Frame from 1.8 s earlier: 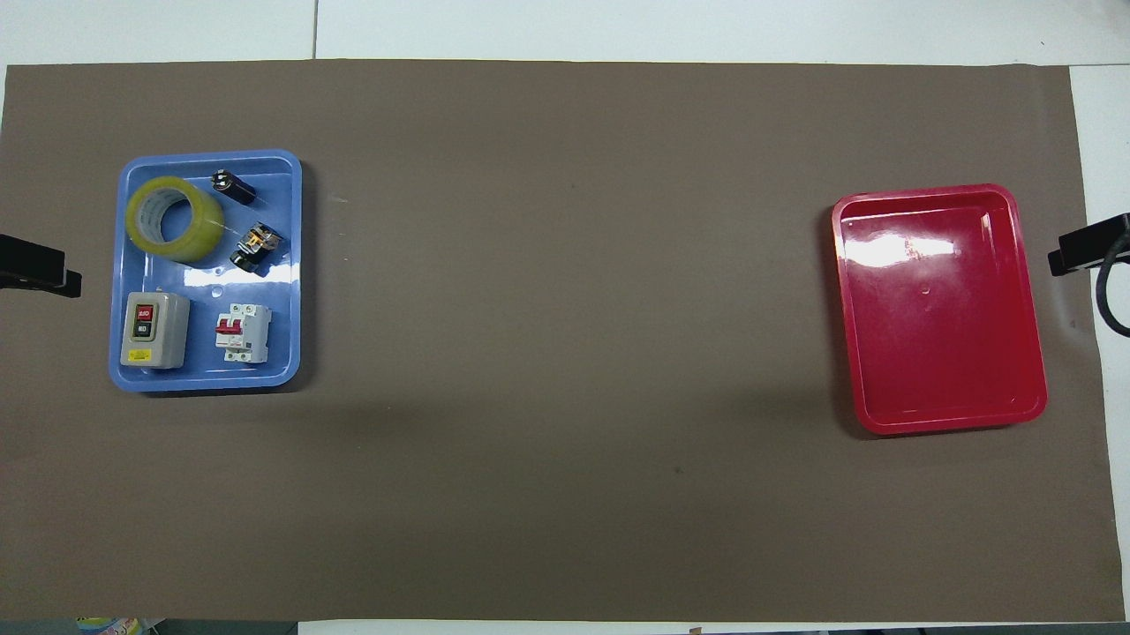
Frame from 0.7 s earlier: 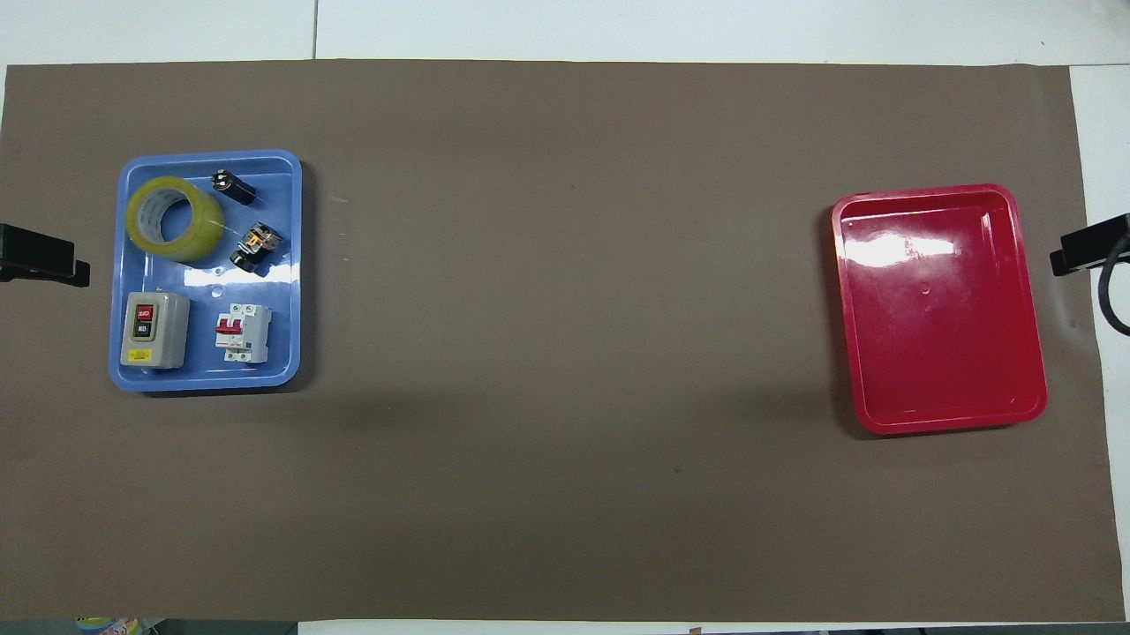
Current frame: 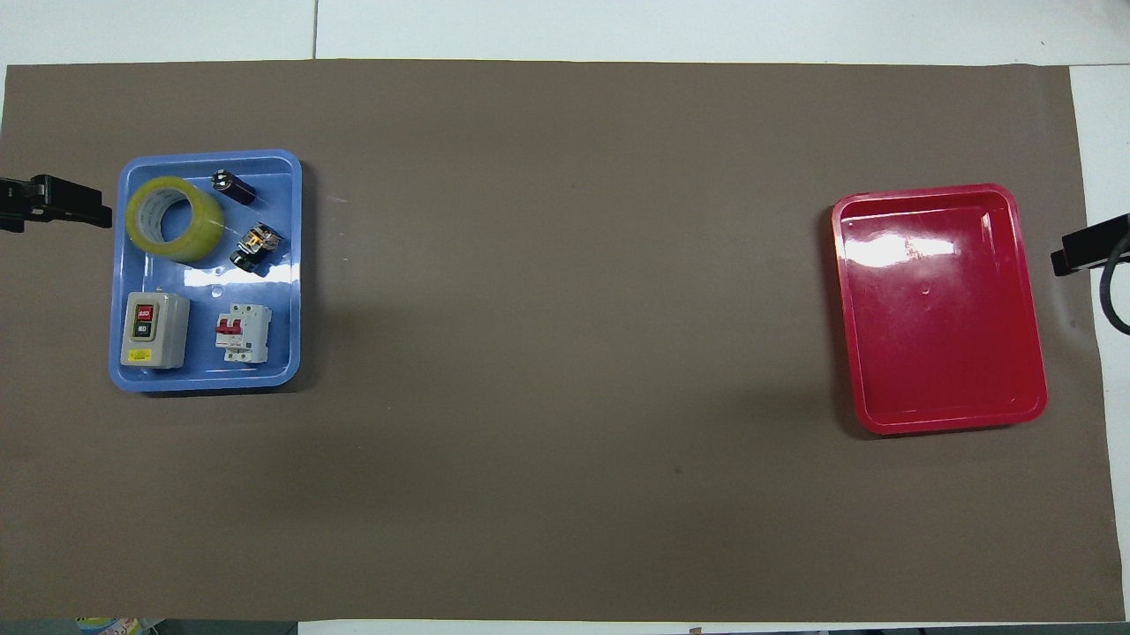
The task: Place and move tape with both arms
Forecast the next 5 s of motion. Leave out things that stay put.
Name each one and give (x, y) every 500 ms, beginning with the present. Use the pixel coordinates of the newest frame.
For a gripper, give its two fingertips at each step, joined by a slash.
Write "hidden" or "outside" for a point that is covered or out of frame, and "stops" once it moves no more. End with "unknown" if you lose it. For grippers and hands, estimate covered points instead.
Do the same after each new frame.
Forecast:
yellow tape roll: (175, 219) (175, 219) (175, 219) (175, 219) (175, 219) (177, 218) (170, 213) (195, 214) (310, 232) (494, 271) (575, 299)
robot's left gripper: (93, 211)/(9, 217) (131, 193)/(60, 196) (150, 203)/(86, 207) (169, 209)/(109, 219) (174, 213)/(117, 227) (182, 214)/(128, 227) (157, 220)/(144, 224) (106, 211)/(90, 215) (283, 235)/(267, 238) (465, 269)/(451, 274) (559, 303)/(545, 307)

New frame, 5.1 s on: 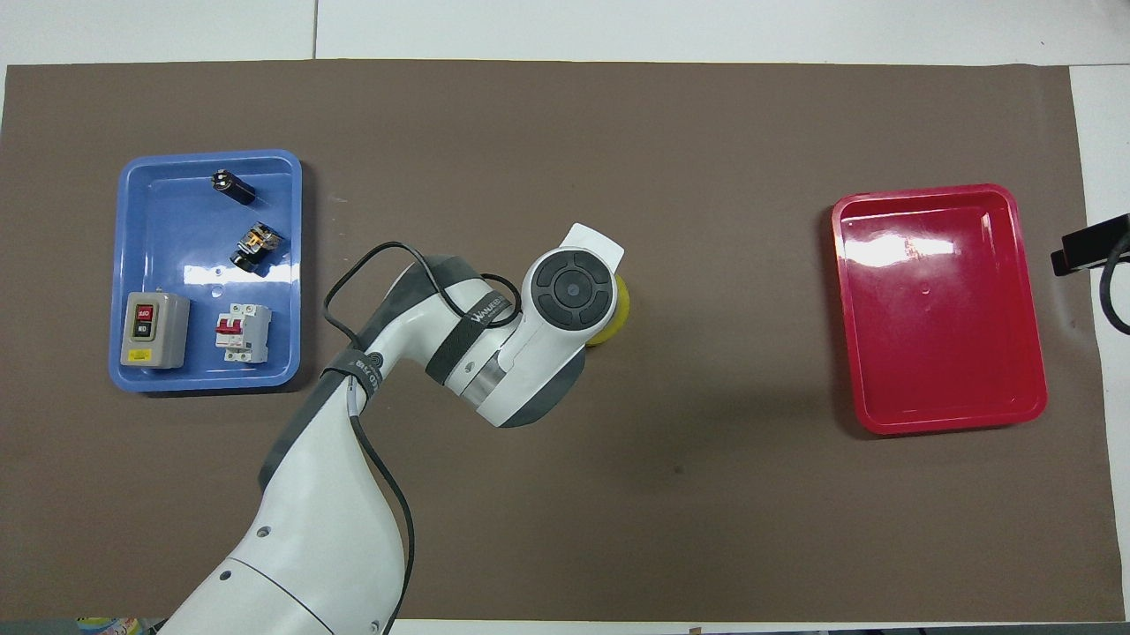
yellow tape roll: (588, 305) (585, 305) (584, 305) (584, 305) (584, 305) (584, 305) (584, 305) (584, 305) (585, 305) (588, 303) (668, 271)
robot's left gripper: (559, 304)/(546, 308) (544, 261)/(480, 281) (309, 225)/(230, 245) (128, 247)/(38, 259) (73, 264)/outside (75, 266)/outside (75, 267)/outside (68, 268)/outside stops
robot's right gripper: outside/(1063, 261) outside/(1056, 265) (969, 227)/(876, 239) (744, 215)/(667, 217) (657, 261)/(592, 263) (657, 276)/(595, 277) (654, 287)/(593, 289) (652, 292)/(592, 294) (641, 300)/(600, 301) (628, 301)/(613, 301) (695, 272)/(681, 273)

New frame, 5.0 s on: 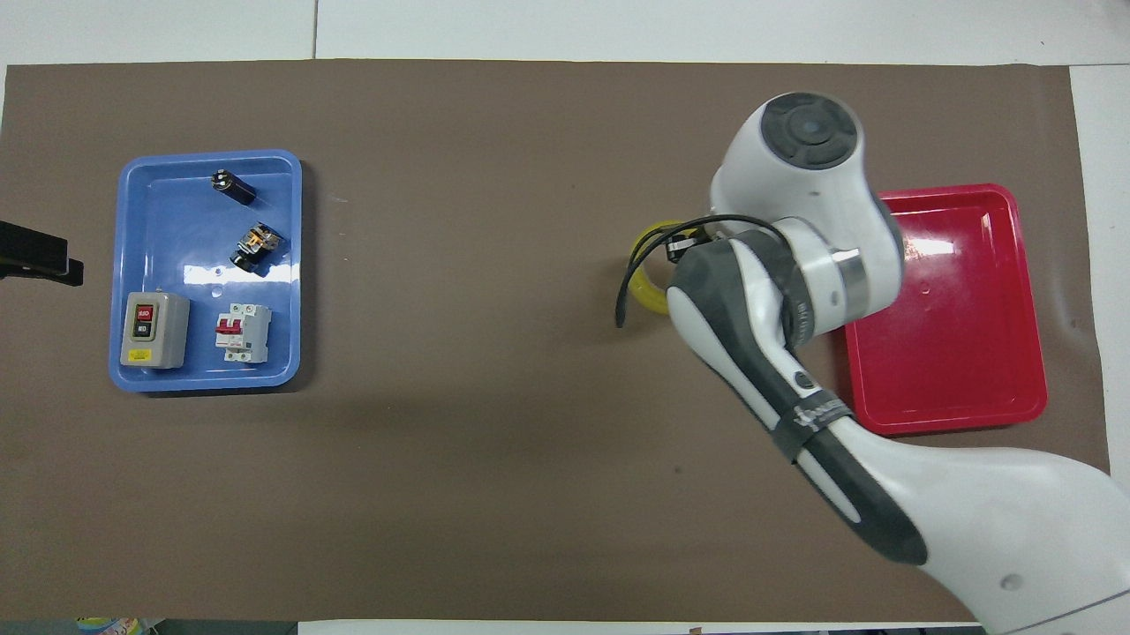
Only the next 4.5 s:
yellow tape roll: (674, 268) (883, 251) (952, 284) (929, 313) stops
robot's right gripper: (709, 264)/(695, 265) (932, 241)/(917, 245) (996, 278)/(982, 280) (963, 308)/(950, 310) (986, 293)/(944, 301) (1082, 252)/(1009, 267) (1109, 267)/(1022, 282) (1119, 271)/(1026, 284) (1101, 268)/(1009, 282) (1107, 249)/(1012, 264)

